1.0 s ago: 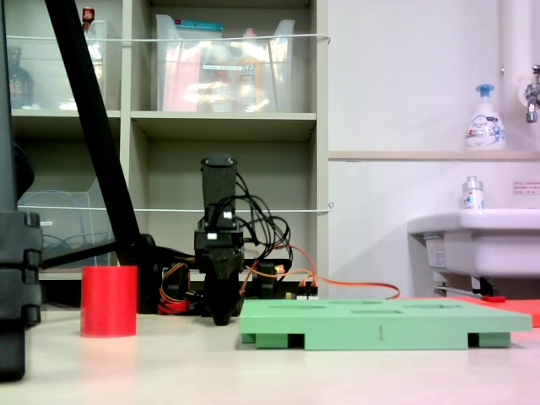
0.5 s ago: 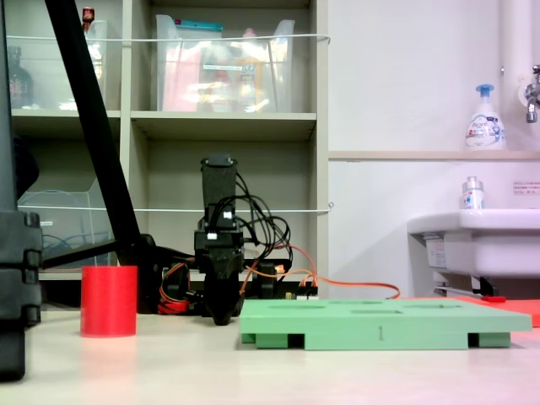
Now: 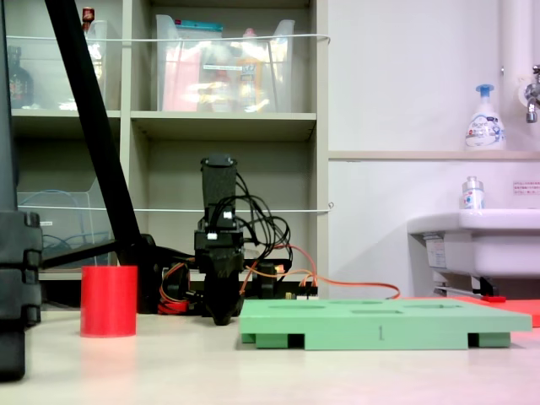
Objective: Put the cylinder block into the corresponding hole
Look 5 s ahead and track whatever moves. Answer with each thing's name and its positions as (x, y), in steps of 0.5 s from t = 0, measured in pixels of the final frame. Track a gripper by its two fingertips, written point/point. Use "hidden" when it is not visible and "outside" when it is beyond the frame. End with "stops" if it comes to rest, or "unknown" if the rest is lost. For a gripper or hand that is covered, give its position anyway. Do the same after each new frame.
red cylinder block: (109, 301) (109, 301) (109, 301) (109, 301) (109, 301) (109, 301) (105, 302) (101, 303) (100, 303) (98, 304) (94, 304)
black robot gripper: (222, 323)/(222, 320) (181, 262)/(175, 257) (152, 255)/(146, 257) (142, 248)/(123, 248) (152, 274)/(99, 266) (139, 289)/(93, 280) (140, 298)/(95, 288) (135, 296)/(85, 288) (121, 291)/(65, 286) (107, 295)/(49, 290) (106, 297)/(58, 292)

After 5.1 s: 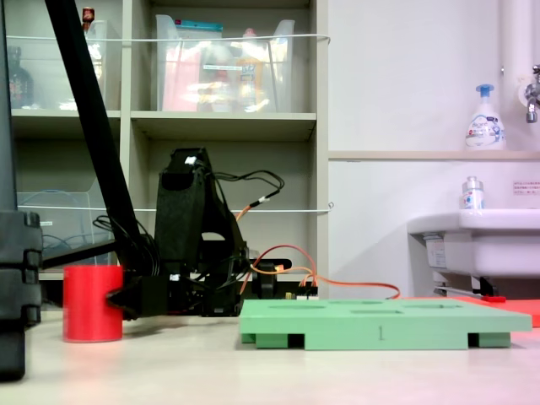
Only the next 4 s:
red cylinder block: (93, 304) (160, 253) (227, 220) (289, 258) (292, 273) (297, 289) (295, 301) stops
black robot gripper: (106, 297)/(61, 292) (186, 253)/(127, 248) (263, 223)/(193, 220) (323, 252)/(257, 253) (327, 269)/(260, 268) (329, 281)/(252, 280) (305, 259)/(246, 260) (256, 246)/(249, 246) (206, 324)/(205, 321)

